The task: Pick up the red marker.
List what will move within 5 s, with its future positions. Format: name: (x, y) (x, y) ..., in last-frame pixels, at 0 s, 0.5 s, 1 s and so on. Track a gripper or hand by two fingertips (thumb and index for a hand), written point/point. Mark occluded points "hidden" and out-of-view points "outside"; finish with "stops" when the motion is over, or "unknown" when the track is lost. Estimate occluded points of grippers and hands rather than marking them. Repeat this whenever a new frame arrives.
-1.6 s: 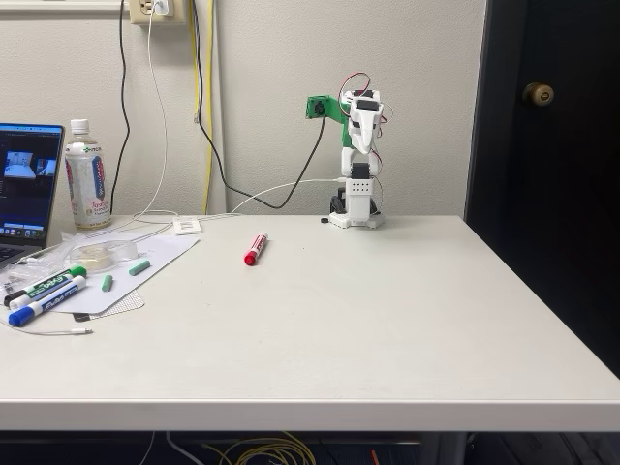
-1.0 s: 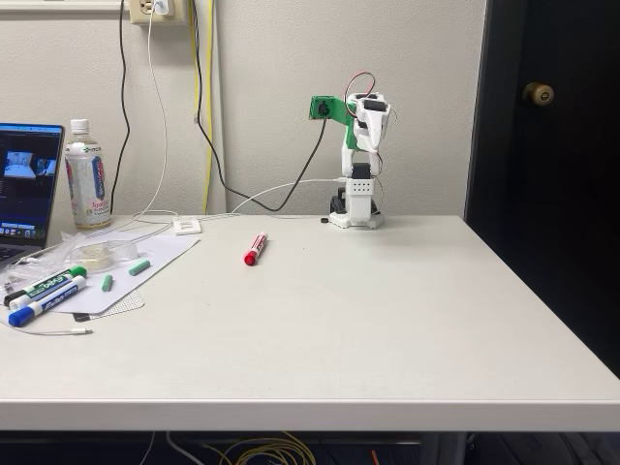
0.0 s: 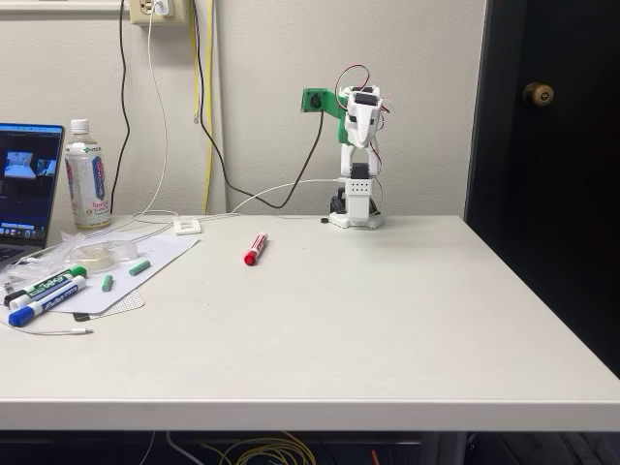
red marker: (256, 249) (256, 249) (256, 249) (256, 249) (256, 249) (256, 249) (256, 249) (256, 249) (256, 249) (254, 249) (269, 247)
white robot gripper: (360, 148)/(361, 146) (311, 160)/(312, 159) (261, 171)/(264, 171) (241, 188)/(245, 189) (249, 207)/(252, 206) (253, 222)/(258, 221) (248, 232)/(260, 233) (241, 240)/(262, 241) (243, 247)/(262, 250) (247, 250)/(263, 254) (262, 246)/(274, 250)

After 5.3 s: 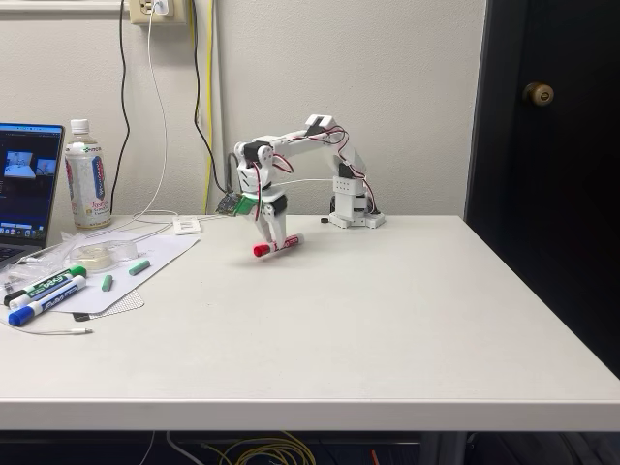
red marker: (278, 245) (294, 234) (304, 226) (305, 249) (306, 272) stops
white robot gripper: (270, 243)/(281, 248) (286, 231)/(294, 236) (295, 220)/(305, 228) (316, 212)/(325, 217) (336, 205)/(345, 207) (321, 203)/(333, 204) (304, 214)/(317, 217) (297, 230)/(312, 234) (293, 246)/(311, 252) (290, 263)/(309, 270) (304, 265)/(322, 274)

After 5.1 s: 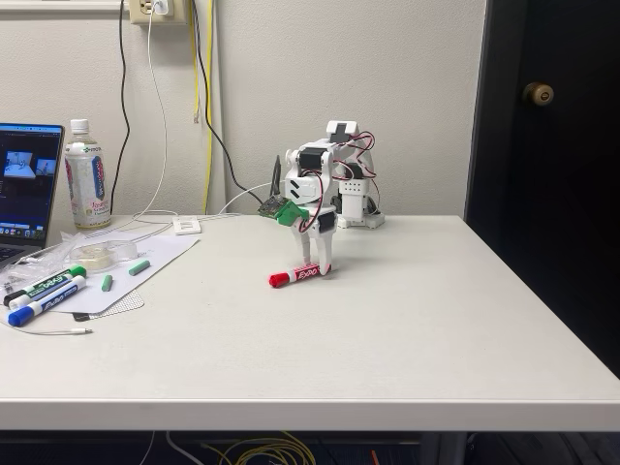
red marker: (304, 272) (307, 275) (310, 263) (314, 246) (324, 225) (346, 191) (330, 177) (308, 155) (301, 154) (321, 135) (339, 124)
white robot gripper: (307, 265)/(325, 275) (314, 266)/(326, 275) (320, 255)/(331, 264) (326, 241)/(337, 249) (337, 222)/(346, 229) (356, 188)/(362, 193) (340, 173)/(345, 178) (319, 152)/(322, 157) (311, 154)/(316, 160) (333, 135)/(335, 135) (351, 125)/(352, 120)

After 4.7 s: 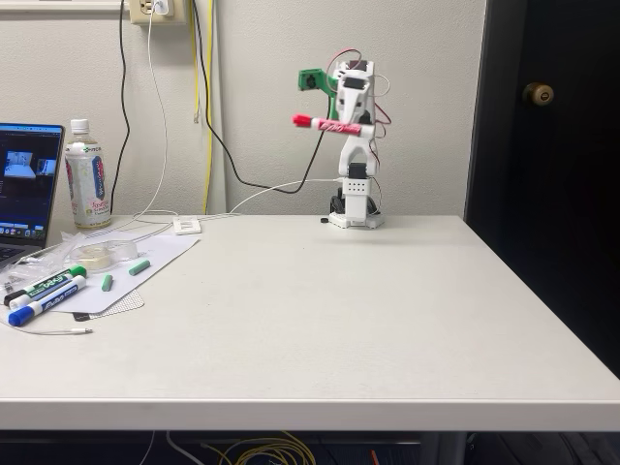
red marker: (333, 126) (342, 123) (351, 119) (356, 118) (357, 120) (368, 117) (418, 115) (434, 235) (426, 255) stops
white robot gripper: (346, 127)/(347, 124) (353, 125)/(355, 119) (361, 123)/(364, 113) (366, 122)/(368, 111) (365, 125)/(369, 113) (369, 123)/(374, 111) (365, 127)/(369, 116) (365, 131)/(367, 120) (365, 131)/(367, 120) (380, 141)/(384, 131) (385, 158)/(391, 151)
human hand: outside outside outside (417, 103)/(411, 137) (392, 111)/(390, 135) (401, 114)/(396, 126) (446, 113)/(440, 120) (464, 230)/(462, 225) (455, 258)/(448, 248) (453, 259)/(445, 248) outside

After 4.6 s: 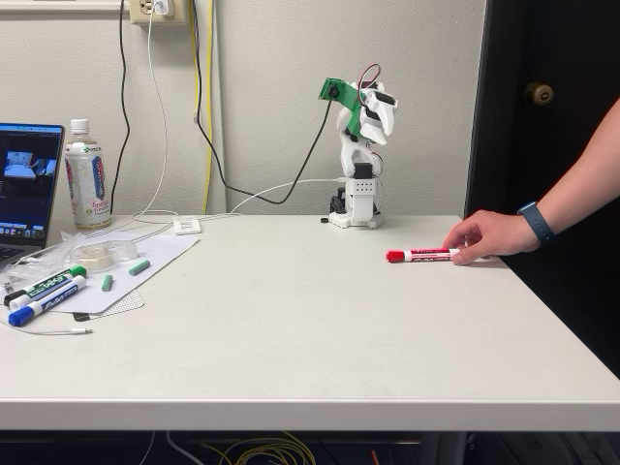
red marker: (423, 255) (423, 255) (423, 255) (423, 255) (423, 255) (423, 255) (424, 255) (422, 255) (412, 223) (402, 192) (391, 161)
white robot gripper: (384, 143)/(388, 135) (385, 164)/(391, 157) (387, 184)/(394, 180) (388, 204)/(397, 202) (399, 223)/(409, 225) (405, 242)/(420, 247) (407, 251)/(422, 259) (409, 252)/(423, 264) (399, 221)/(411, 229) (389, 189)/(398, 194) (380, 158)/(386, 160)

